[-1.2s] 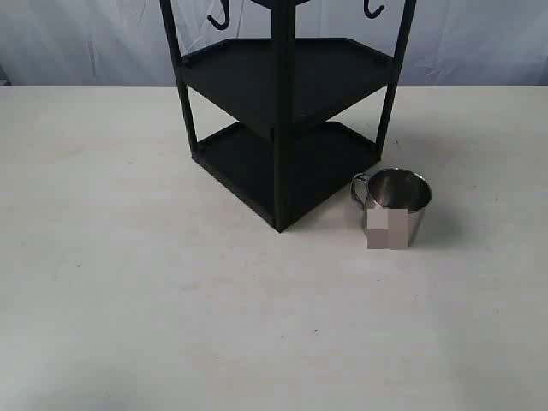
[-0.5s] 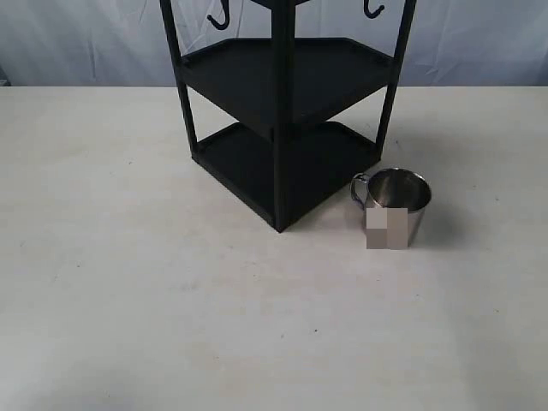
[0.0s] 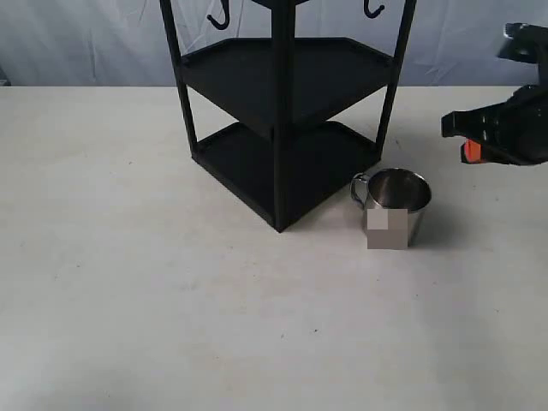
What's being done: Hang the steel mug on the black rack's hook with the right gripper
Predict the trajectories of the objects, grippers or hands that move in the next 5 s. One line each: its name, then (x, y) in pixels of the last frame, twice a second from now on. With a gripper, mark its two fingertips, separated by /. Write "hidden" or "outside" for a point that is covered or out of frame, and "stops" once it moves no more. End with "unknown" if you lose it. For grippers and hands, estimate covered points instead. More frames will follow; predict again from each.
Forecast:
steel mug: (395, 206) (406, 181) (417, 156) (424, 126) (414, 76) (404, 38) (397, 46) (390, 55) (382, 61) (382, 58) (385, 56)
robot's right gripper: (468, 151)/(468, 151) (409, 186)/(443, 186) (431, 198)/(435, 199) (450, 109)/(452, 110) (429, 87)/(430, 89) (422, 50)/(423, 53) (407, 77)/(408, 80) (404, 81)/(405, 83) (403, 84)/(417, 118) (406, 68)/(422, 107) (438, 40)/(453, 81)

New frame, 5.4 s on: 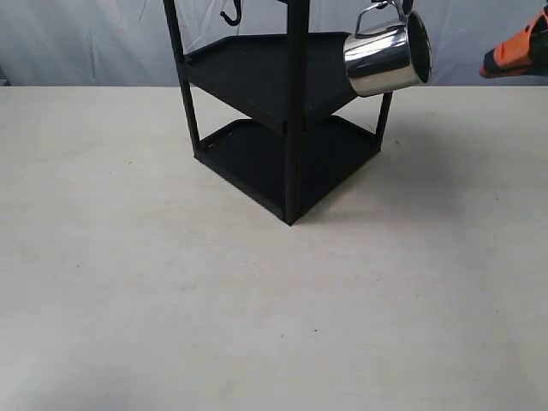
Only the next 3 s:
robot's right gripper: (486, 65)/(489, 68) outside (546, 140)/(546, 140) outside stops

